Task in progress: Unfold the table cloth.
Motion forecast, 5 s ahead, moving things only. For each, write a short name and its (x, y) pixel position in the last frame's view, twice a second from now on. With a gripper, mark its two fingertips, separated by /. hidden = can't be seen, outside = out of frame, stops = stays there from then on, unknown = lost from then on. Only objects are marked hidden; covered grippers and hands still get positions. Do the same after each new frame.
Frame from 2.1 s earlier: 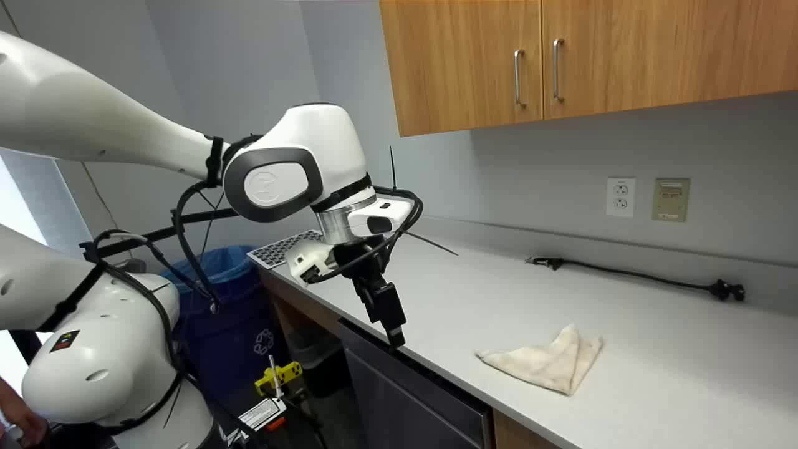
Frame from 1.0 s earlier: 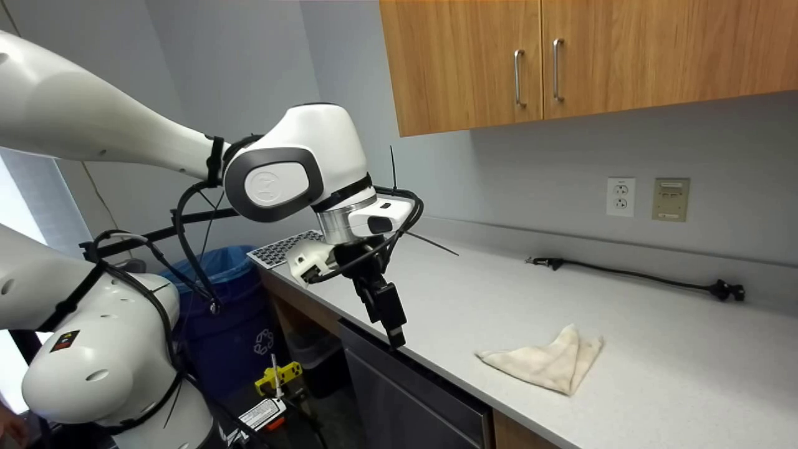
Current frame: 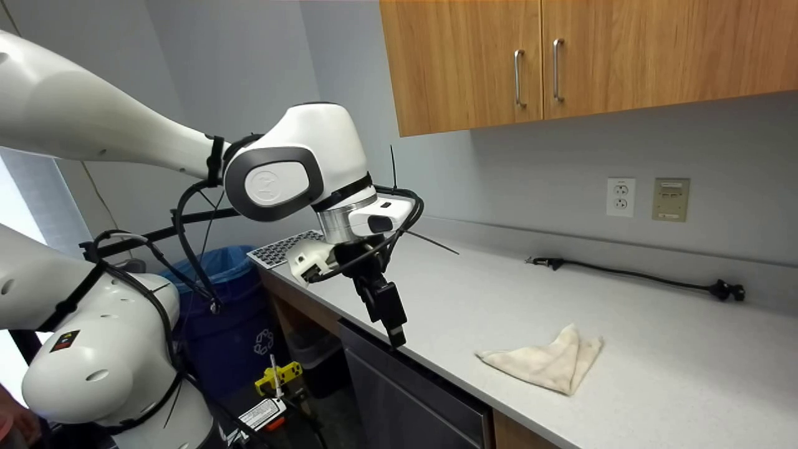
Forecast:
gripper: (400, 343)/(379, 321) (408, 336)/(386, 316) (445, 312)/(419, 299) (468, 307)/(440, 295) (472, 307)/(444, 296) (499, 308)/(469, 300) (521, 327)/(490, 319) (528, 332)/(497, 323) (550, 350)/(520, 341) (558, 353)/(529, 346) (573, 367)/(543, 360)

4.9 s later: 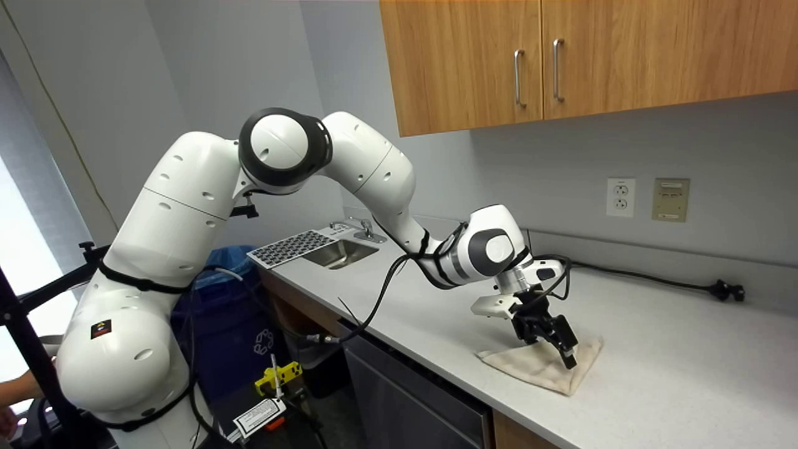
cream cloth: (549, 363) (553, 368) (552, 365) (543, 348) (508, 325) (483, 309) (462, 294) (469, 291) (495, 324) (484, 331) (456, 309)
gripper: (571, 365)/(541, 358) (571, 372)/(555, 368) (565, 366)/(564, 366) (545, 328)/(544, 328) (505, 289)/(504, 290) (474, 272)/(473, 272) (453, 253)/(452, 254) (471, 251)/(470, 251) (513, 303)/(512, 303) (495, 306)/(494, 307) (456, 272)/(455, 272)

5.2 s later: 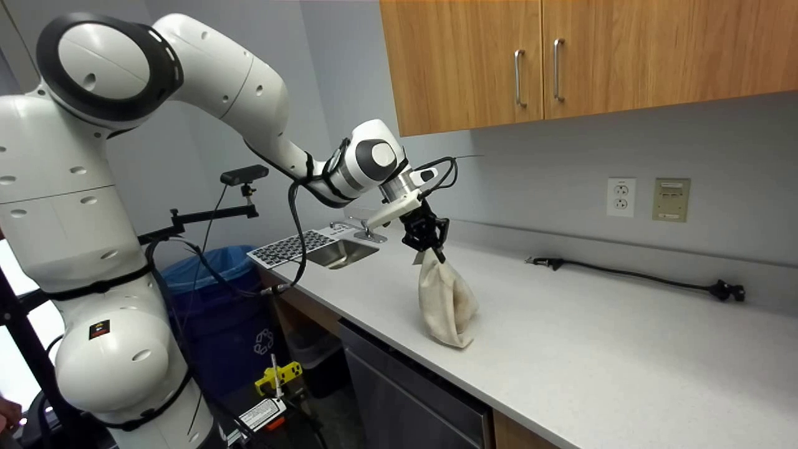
cream cloth: (445, 301) (427, 282) (484, 308) (491, 329) (456, 314) (413, 292) (422, 286) (446, 287) (479, 321) (487, 325) (496, 330)
gripper: (443, 261)/(443, 261) (433, 240)/(432, 240) (484, 269)/(483, 269) (489, 302)/(488, 302) (435, 283)/(434, 283) (402, 255)/(401, 255) (397, 235)/(396, 235) (440, 255)/(439, 255) (500, 315)/(499, 314) (549, 352)/(539, 344) (539, 331)/(517, 321)

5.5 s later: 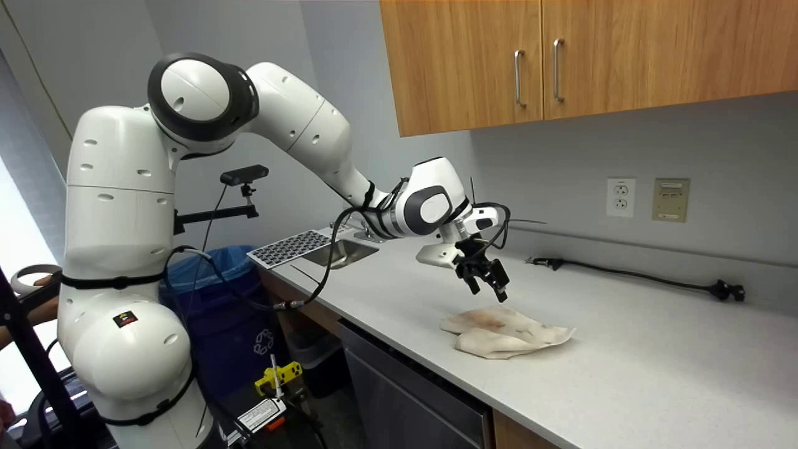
gripper: (503, 299)/(478, 293) (487, 300)/(472, 296) (484, 304)/(484, 304) (494, 320)/(494, 320) (497, 320)/(496, 320) (504, 311)/(504, 311) (525, 302)/(525, 302) (523, 291)/(523, 291) (497, 302)/(497, 301) (488, 316)/(488, 316) (480, 314)/(480, 314)

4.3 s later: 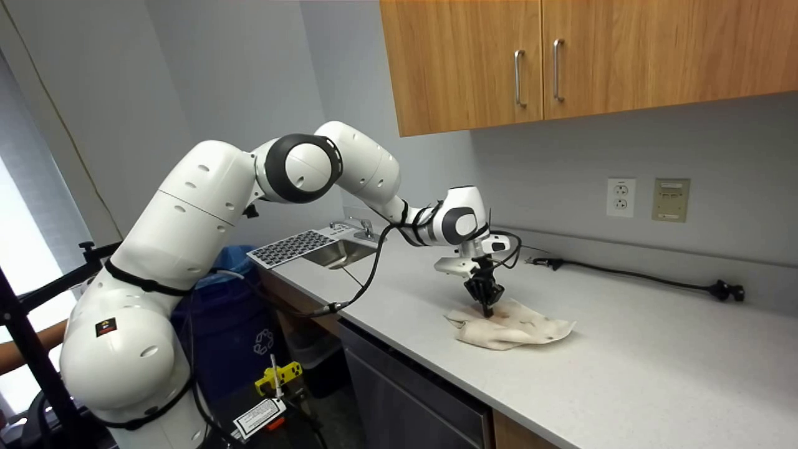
cream cloth: (507, 326) (507, 325) (507, 324) (515, 326) (527, 328) (537, 328) stops
gripper: (490, 315)/(490, 315) (482, 315)/(482, 315) (482, 314)/(482, 314) (501, 310)/(500, 310) (526, 307)/(525, 307) (545, 306)/(544, 306) (538, 307)/(538, 307) (526, 296)/(525, 296) (510, 309)/(509, 309) (507, 320)/(493, 315) (506, 317)/(484, 308)

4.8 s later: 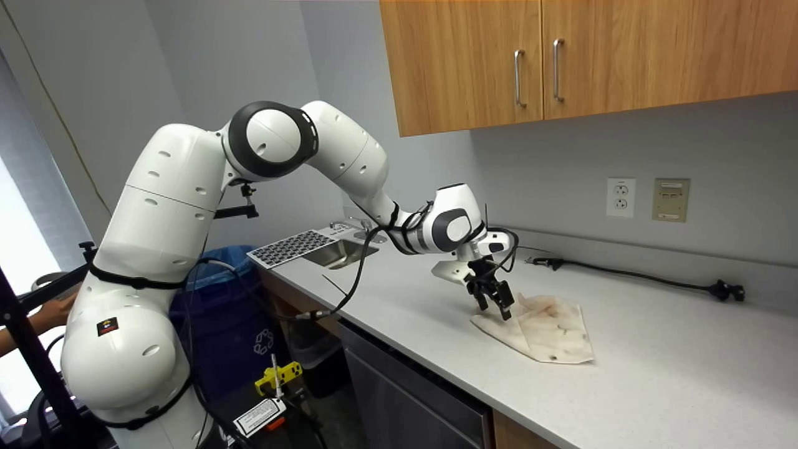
cream cloth: (537, 328) (537, 328) (537, 328) (537, 328) (537, 328) (537, 329) (532, 334) (526, 340) stops
gripper: (507, 318)/(486, 310) (504, 319)/(484, 309) (504, 326)/(485, 315) (501, 327)/(483, 316) (510, 325)/(493, 317) (523, 331)/(506, 323) (517, 356)/(501, 346) (509, 362)/(493, 353) (492, 347)/(477, 344) (473, 343)/(456, 340) (468, 313)/(446, 311)

